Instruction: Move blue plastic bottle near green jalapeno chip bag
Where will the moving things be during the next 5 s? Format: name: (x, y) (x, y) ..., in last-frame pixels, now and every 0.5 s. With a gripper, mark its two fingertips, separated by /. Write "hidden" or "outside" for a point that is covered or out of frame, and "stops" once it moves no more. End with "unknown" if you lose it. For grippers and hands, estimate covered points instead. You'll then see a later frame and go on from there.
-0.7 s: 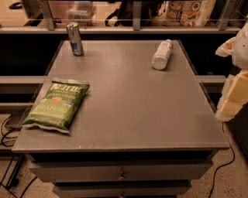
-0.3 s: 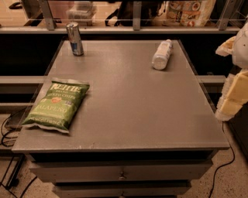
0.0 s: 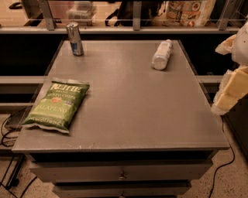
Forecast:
plastic bottle with blue label: (162, 55) (163, 55) (163, 55) (162, 55) (162, 55) (162, 55) (162, 55) (162, 55) (162, 55) (160, 53) (156, 48)
robot gripper with yellow fingers: (218, 112)/(215, 106) (203, 99)/(204, 91) (192, 91)/(194, 82) (183, 84)/(186, 76) (173, 79)/(177, 70) (164, 74)/(169, 65) (154, 65)/(160, 56) (148, 63)/(153, 53) (145, 61)/(156, 49) (146, 60)/(160, 47) (151, 57)/(158, 44)

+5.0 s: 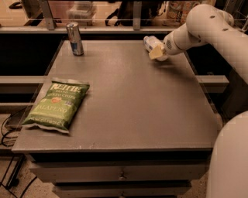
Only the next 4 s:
plastic bottle with blue label: (156, 48) (150, 38) (145, 37) (141, 39) (130, 47) (117, 60) (105, 75) (105, 85) (109, 93)
green jalapeno chip bag: (57, 106) (57, 106) (57, 106) (57, 106) (57, 106) (57, 106) (57, 106) (53, 112) (52, 116)
robot gripper with yellow fingers: (151, 57)/(158, 44) (148, 45)/(152, 35) (145, 43)/(148, 34) (142, 46)/(145, 36) (133, 54)/(136, 44) (122, 67)/(125, 55) (112, 81)/(116, 68) (115, 91)/(120, 77) (117, 96)/(126, 79)

